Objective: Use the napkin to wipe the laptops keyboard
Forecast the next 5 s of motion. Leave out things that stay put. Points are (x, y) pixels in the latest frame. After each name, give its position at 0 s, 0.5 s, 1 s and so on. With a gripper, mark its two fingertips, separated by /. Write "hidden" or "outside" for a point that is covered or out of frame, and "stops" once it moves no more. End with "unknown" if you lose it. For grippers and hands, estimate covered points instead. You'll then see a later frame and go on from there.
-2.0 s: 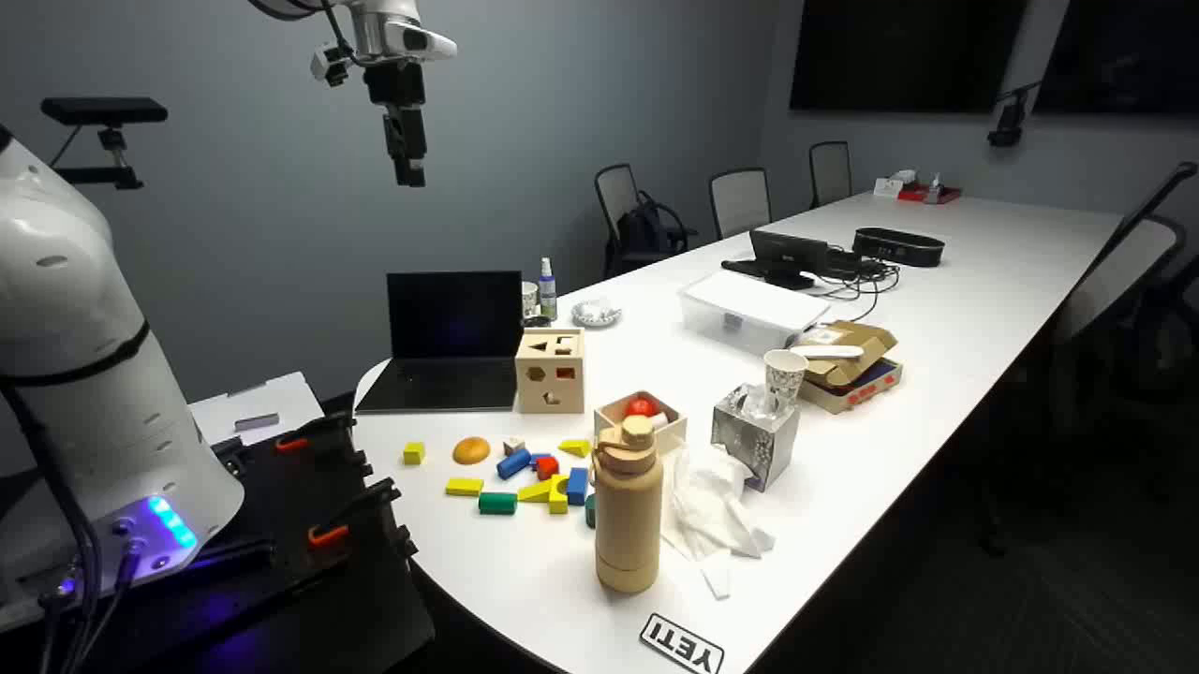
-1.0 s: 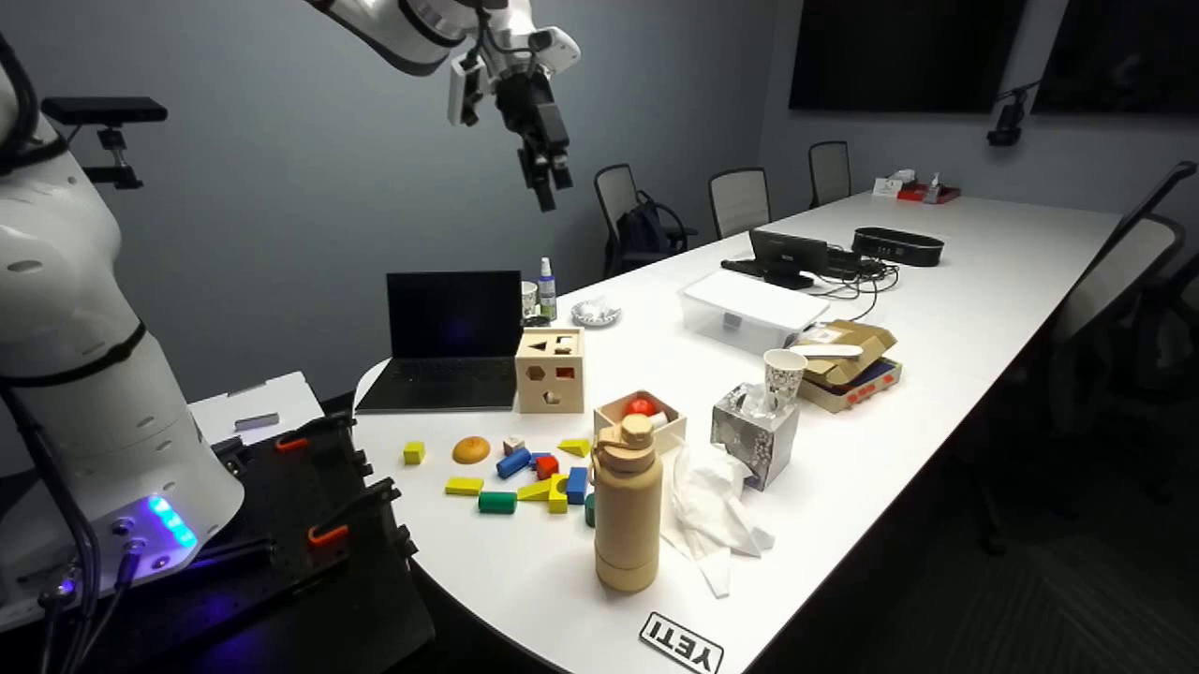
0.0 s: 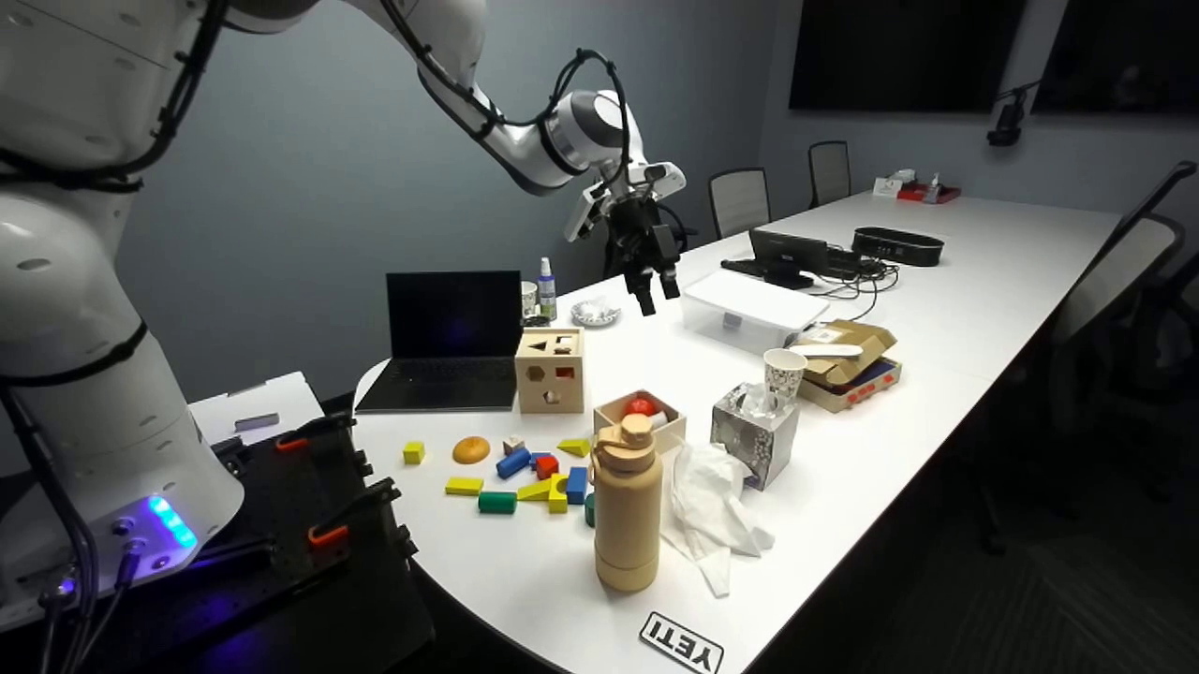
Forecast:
white paper napkin: (708, 496) (708, 496) (708, 496) (708, 496) (708, 496) (709, 497) (699, 476) (679, 436) (658, 395) (629, 396) (608, 404)
gripper: (673, 299)/(650, 314) (676, 296)/(653, 312) (701, 345)/(671, 352) (711, 411)/(677, 403) (704, 453)/(671, 443) (707, 472)/(681, 465) (700, 478)/(693, 477) (684, 445)/(683, 445) (660, 356)/(659, 356) (631, 346)/(630, 345) (595, 384)/(594, 384)

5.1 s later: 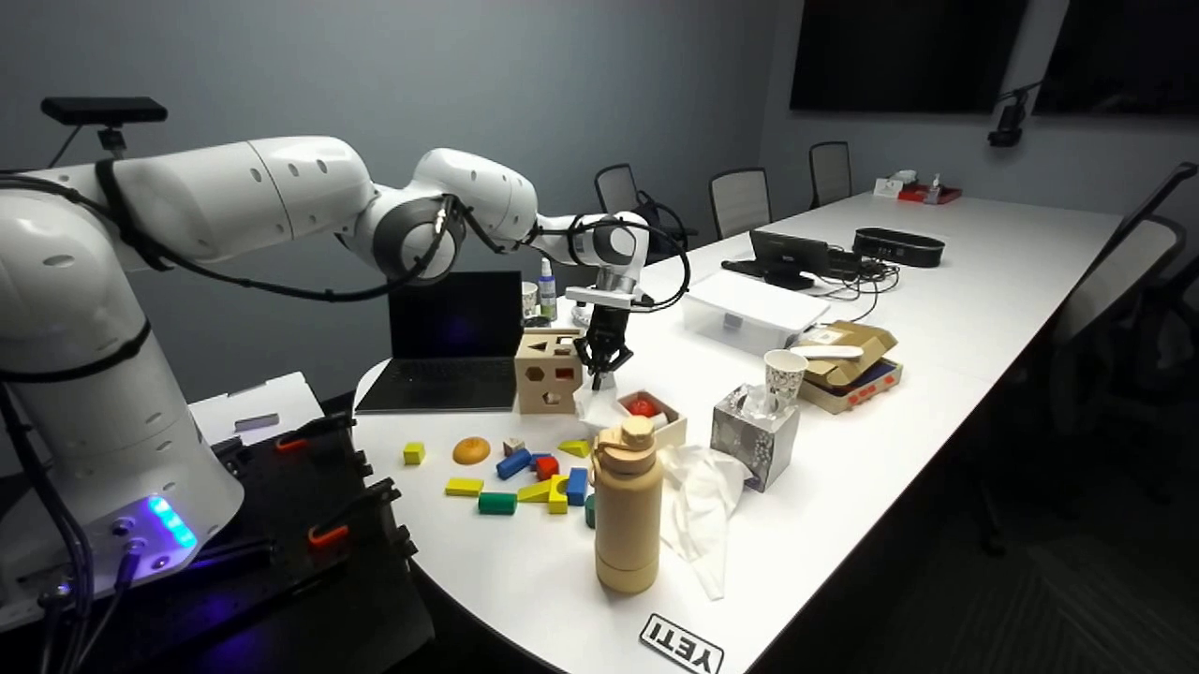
white paper napkin: (605, 406) (605, 406) (603, 400) (601, 388) (596, 369) (568, 342) (558, 335) (553, 334) (531, 337) (495, 346) (453, 373)
gripper: (595, 389)/(594, 389) (597, 392)/(596, 392) (597, 382)/(596, 382) (594, 365)/(594, 364) (587, 341)/(586, 341) (555, 325)/(554, 325) (540, 321)/(540, 321) (540, 322)/(539, 322) (520, 319)/(520, 319) (485, 334)/(484, 334) (440, 361)/(440, 361)

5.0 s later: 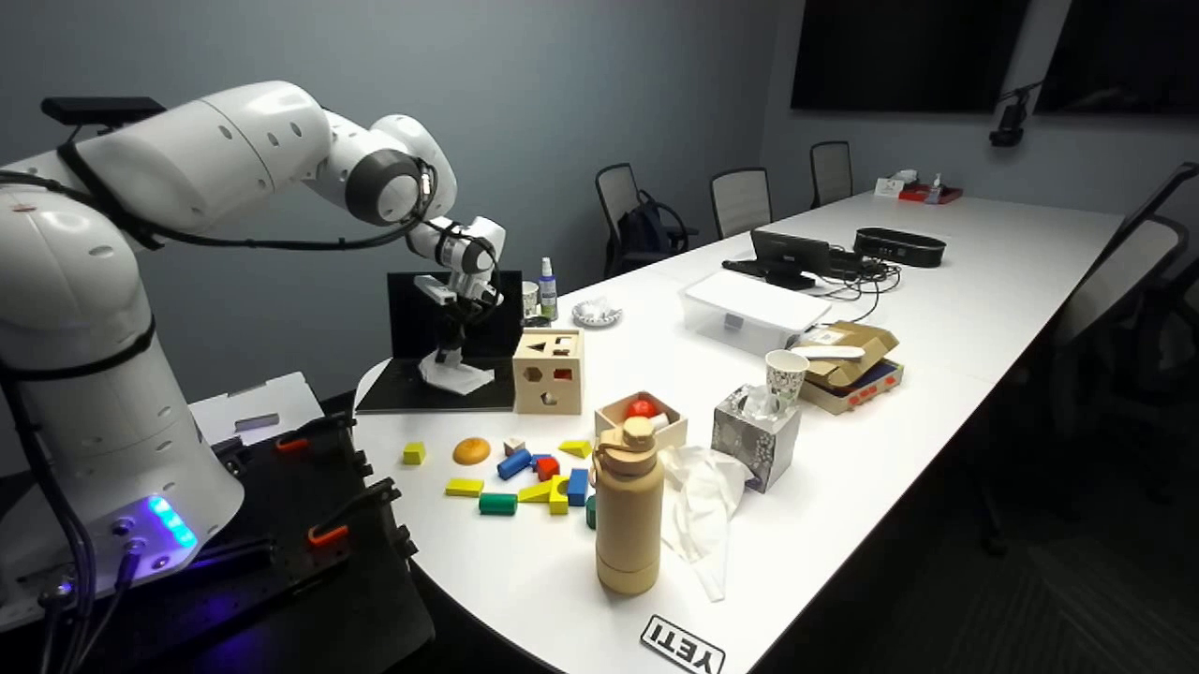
white paper napkin: (453, 373) (439, 381) (410, 395) (391, 416) (405, 421) (439, 417) (469, 412) (475, 403) (482, 393) (467, 392) (452, 391)
gripper: (440, 361)/(440, 361) (423, 376)/(423, 376) (399, 387)/(399, 386) (385, 403)/(385, 403) (406, 406)/(407, 406) (446, 410)/(446, 410) (474, 395)/(474, 395) (480, 384)/(480, 384) (473, 382)/(473, 382) (451, 376)/(451, 376) (433, 379)/(433, 379)

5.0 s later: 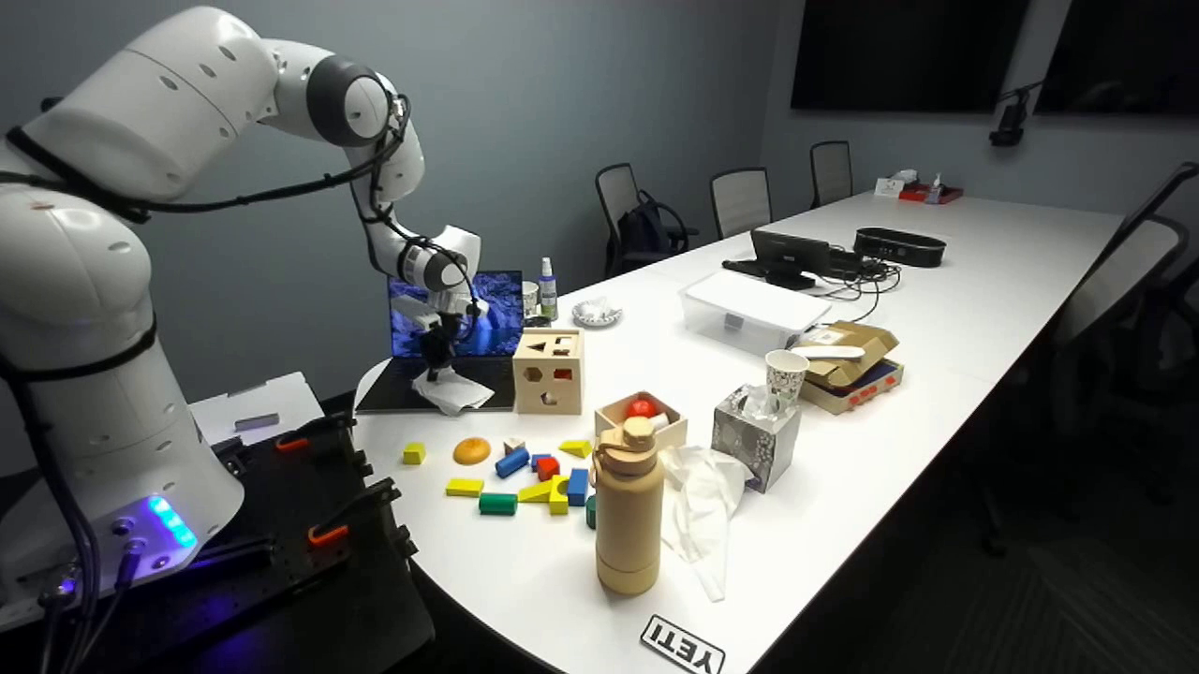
white paper napkin: (452, 391) (449, 388) (446, 384) (457, 381) (469, 377) (534, 369) (599, 371) (659, 376) (689, 406) (686, 464) (686, 468)
gripper: (433, 379)/(433, 379) (437, 374)/(437, 374) (437, 362)/(437, 361) (437, 353)/(437, 353) (446, 354)/(446, 354) (523, 345)/(523, 344) (589, 336)/(589, 335) (646, 350)/(646, 350) (674, 378)/(674, 377) (669, 388)/(675, 370) (642, 353)/(655, 324)

